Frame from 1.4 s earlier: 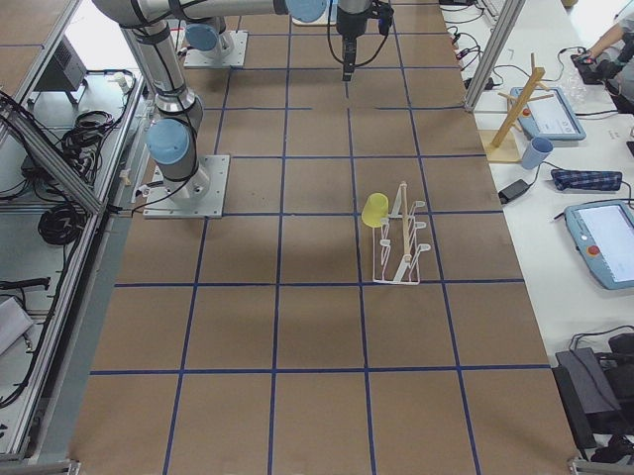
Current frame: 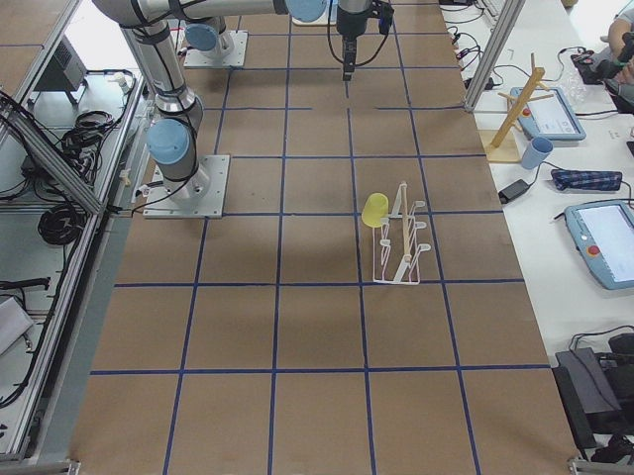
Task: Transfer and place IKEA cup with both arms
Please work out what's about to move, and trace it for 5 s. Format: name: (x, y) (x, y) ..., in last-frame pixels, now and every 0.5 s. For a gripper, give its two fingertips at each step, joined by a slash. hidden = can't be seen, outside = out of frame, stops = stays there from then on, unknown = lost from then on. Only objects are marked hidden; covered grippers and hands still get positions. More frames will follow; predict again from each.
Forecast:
yellow cup: (374, 210) (374, 210) (374, 210) (374, 210) (374, 210) (374, 210) (374, 210) (374, 210) (374, 197) (373, 185) (365, 150)
robot's right gripper: (347, 59)/(347, 80) (347, 59)/(347, 80) (350, 62)/(351, 83) (368, 99)/(370, 123) (376, 155)/(381, 182) (376, 180)/(381, 207) (374, 190)/(379, 216) (375, 195)/(379, 217) (376, 195)/(380, 213) (374, 177)/(378, 195) (361, 142)/(366, 161)

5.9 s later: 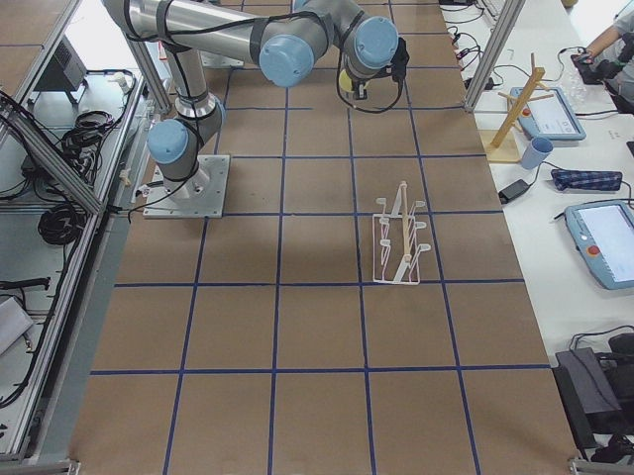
robot's right gripper: (354, 60)/(355, 85) (356, 13)/(357, 37) outside/(354, 9) outside/(350, 3) outside outside outside outside outside stops

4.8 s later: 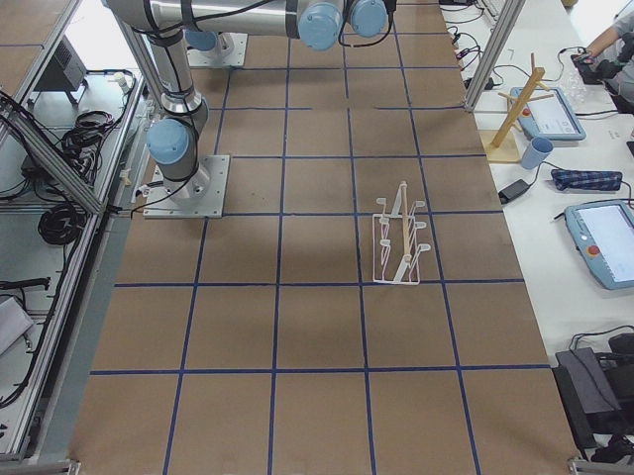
robot's left gripper: outside outside outside outside outside outside outside outside outside (310, 0)/(310, 1) (312, 3)/(312, 3)
robot's right gripper: outside/(351, 0) outside/(350, 7) outside/(346, 21) (337, 30)/(343, 61) (351, 64)/(354, 89) (361, 60)/(363, 80) stops

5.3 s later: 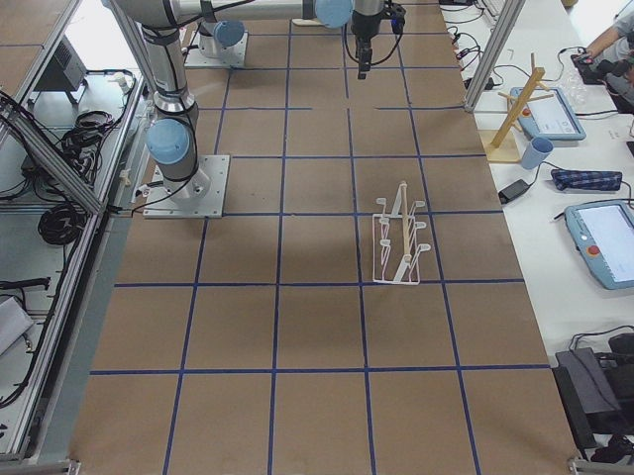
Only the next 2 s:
robot's left gripper: (312, 3)/(312, 5) outside/(313, 3) outside outside outside

